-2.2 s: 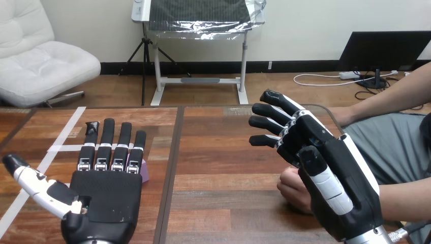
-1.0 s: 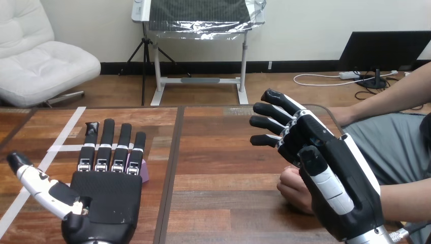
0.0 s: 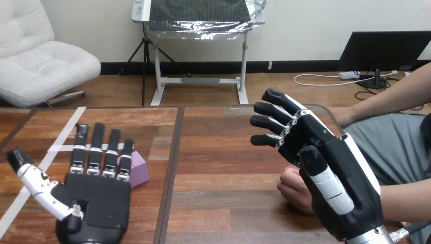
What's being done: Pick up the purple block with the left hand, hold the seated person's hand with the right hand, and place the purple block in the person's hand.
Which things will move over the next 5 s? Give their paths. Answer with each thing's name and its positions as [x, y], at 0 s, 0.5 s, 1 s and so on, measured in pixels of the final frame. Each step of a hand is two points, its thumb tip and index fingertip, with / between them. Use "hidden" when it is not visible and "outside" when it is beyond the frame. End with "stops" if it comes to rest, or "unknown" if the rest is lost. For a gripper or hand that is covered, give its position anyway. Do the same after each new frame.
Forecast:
left robot hand: [11, 152]/[82, 125] [6, 144]/[67, 121] [18, 131]/[58, 113] [42, 117]/[53, 105] [64, 112]/[54, 100] [84, 112]/[61, 97] [103, 113]/[67, 95] [114, 118]/[78, 98] [125, 124]/[88, 101] [136, 130]/[99, 104] [141, 138]/[105, 112]

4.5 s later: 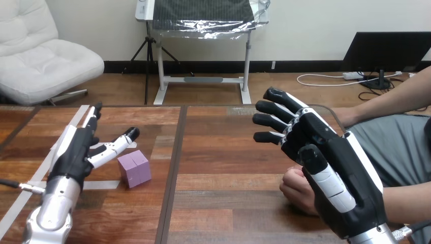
left robot hand: [136, 130]/[99, 104] [141, 138]/[105, 112] [145, 147]/[110, 121] [149, 155]/[114, 129] [153, 162]/[119, 133] [154, 166]/[124, 136] [153, 169]/[128, 139] [153, 173]/[132, 143] [151, 177]/[135, 147] [149, 180]/[136, 149] [147, 182]/[133, 151]

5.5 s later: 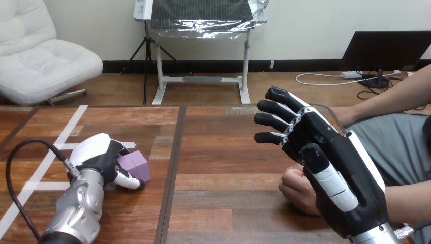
purple block: [134, 169] [138, 166] [141, 163] [146, 157] [152, 143] [159, 132] [168, 126] [176, 119] [181, 111] stops
left robot hand: [142, 185]/[129, 154] [146, 182]/[133, 152] [150, 179]/[136, 149] [155, 172]/[140, 142] [162, 159]/[145, 129] [170, 149]/[152, 118] [180, 144]/[161, 111] [188, 138]/[169, 104] [193, 132]/[174, 95] [194, 132]/[175, 94] [193, 134]/[173, 97]
right robot hand: [308, 148]/[268, 91] [307, 148]/[268, 91] [306, 148]/[268, 90] [302, 148]/[267, 91] [291, 149]/[263, 93] [284, 152]/[268, 95] [286, 157]/[281, 98] [294, 162]/[294, 101] [306, 169]/[306, 106] [318, 187]/[317, 121] [329, 204]/[325, 137]

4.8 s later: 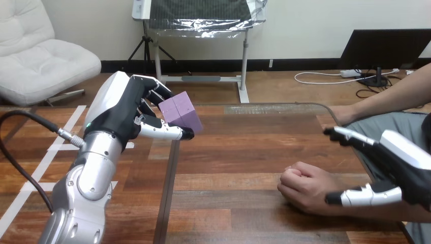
right robot hand: [326, 199]/[323, 131] [334, 212]/[327, 145] [343, 225]/[331, 158] [349, 232]/[334, 166] [354, 235]/[337, 169] [356, 237]/[339, 171] [358, 240]/[339, 179] [357, 241]/[343, 184] [354, 240]/[343, 184] stops

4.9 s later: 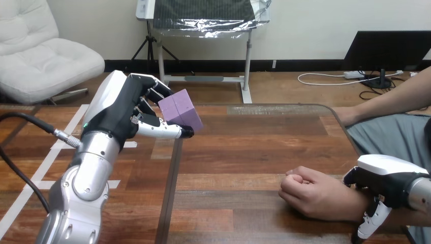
purple block: [181, 111] [181, 112] [182, 112] [184, 112] [186, 115] [192, 122] [203, 131] [213, 140] [224, 142] [237, 140] [242, 136]
left robot hand: [193, 132]/[173, 95] [193, 133]/[174, 95] [194, 133]/[175, 95] [196, 133]/[177, 95] [197, 136]/[179, 98] [203, 142]/[186, 104] [214, 150]/[197, 115] [223, 158]/[207, 123] [235, 159]/[218, 125] [245, 158]/[230, 124] [252, 154]/[237, 121]
right robot hand: [352, 240]/[343, 183] [353, 238]/[346, 183] [352, 234]/[347, 181] [351, 227]/[346, 175] [349, 221]/[344, 169] [345, 214]/[342, 164] [339, 206]/[337, 159] [329, 198]/[327, 153] [311, 192]/[310, 149] [302, 189]/[301, 147] [298, 187]/[297, 145]
human hand: [287, 173]/[301, 184] [288, 171]/[296, 183] [290, 164]/[276, 180] [290, 154]/[261, 178] [288, 146]/[257, 175] [286, 141]/[253, 173] [279, 135]/[246, 175] [269, 131]/[236, 177] [255, 129]/[221, 179] [247, 123]/[217, 167] [248, 118]/[226, 159]

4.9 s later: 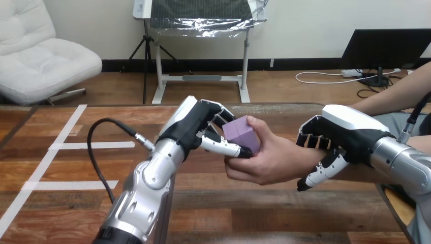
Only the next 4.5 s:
purple block: [242, 136] [244, 136] [248, 140] [253, 144] [257, 146] [255, 138] stops
left robot hand: [251, 154]/[236, 121] [254, 153]/[240, 120] [258, 157]/[244, 124] [262, 161]/[249, 127] [267, 162]/[255, 129] [280, 147]/[262, 118] [287, 130]/[272, 112] [279, 124]/[266, 112] [266, 127]/[252, 115] [253, 130]/[239, 116]
right robot hand: [298, 187]/[297, 145] [297, 187]/[296, 144] [297, 189]/[297, 146] [296, 192]/[297, 147] [292, 197]/[295, 146] [280, 186]/[289, 136] [276, 172]/[288, 133] [277, 163]/[286, 129] [279, 155]/[282, 123] [282, 146]/[277, 114]
human hand: [248, 118]/[226, 159] [251, 117]/[228, 158] [255, 121]/[233, 161] [260, 125]/[237, 165] [264, 127]/[241, 167] [264, 119]/[238, 159] [263, 116]/[237, 153] stops

